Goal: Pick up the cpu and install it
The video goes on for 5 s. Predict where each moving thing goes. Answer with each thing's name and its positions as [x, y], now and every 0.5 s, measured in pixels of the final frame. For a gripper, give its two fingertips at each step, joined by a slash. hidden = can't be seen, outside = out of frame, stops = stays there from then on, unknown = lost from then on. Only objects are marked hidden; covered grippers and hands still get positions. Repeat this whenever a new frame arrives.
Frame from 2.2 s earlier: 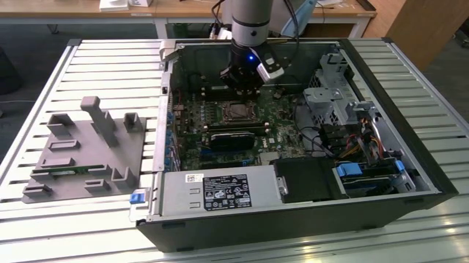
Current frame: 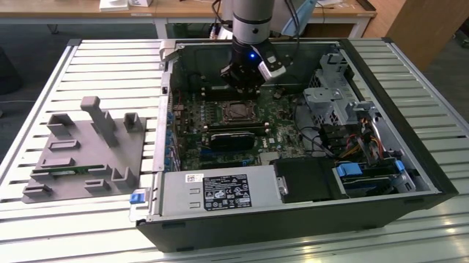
gripper: [244, 100]/[243, 100] [244, 101]/[243, 101] [244, 101]/[243, 101] [244, 102]/[244, 102] [244, 103]/[244, 103] [245, 98]/[244, 98] [245, 95]/[245, 95] [246, 97]/[245, 97] [247, 101]/[246, 101] [248, 106]/[247, 106] [248, 110]/[248, 110]

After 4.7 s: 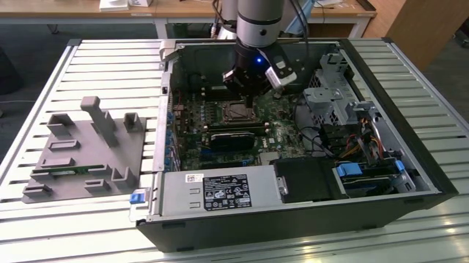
gripper: [248, 108]/[247, 108] [248, 111]/[248, 111] [248, 113]/[248, 113] [245, 114]/[244, 114] [240, 115]/[239, 115] [235, 116]/[235, 116] [234, 119]/[234, 119] [234, 120]/[233, 120] [233, 122]/[233, 122] [229, 122]/[229, 122] [229, 124]/[228, 124]

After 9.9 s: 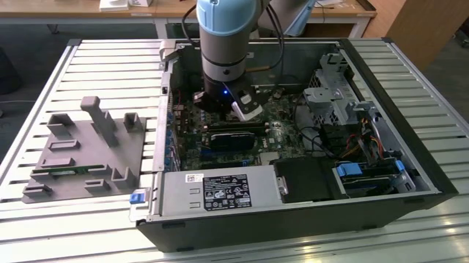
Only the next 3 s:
gripper: [223, 120]/[222, 120] [223, 117]/[222, 117] [223, 114]/[222, 114] [225, 112]/[224, 112] [232, 111]/[231, 111] [235, 109]/[234, 109] [236, 110]/[236, 110]

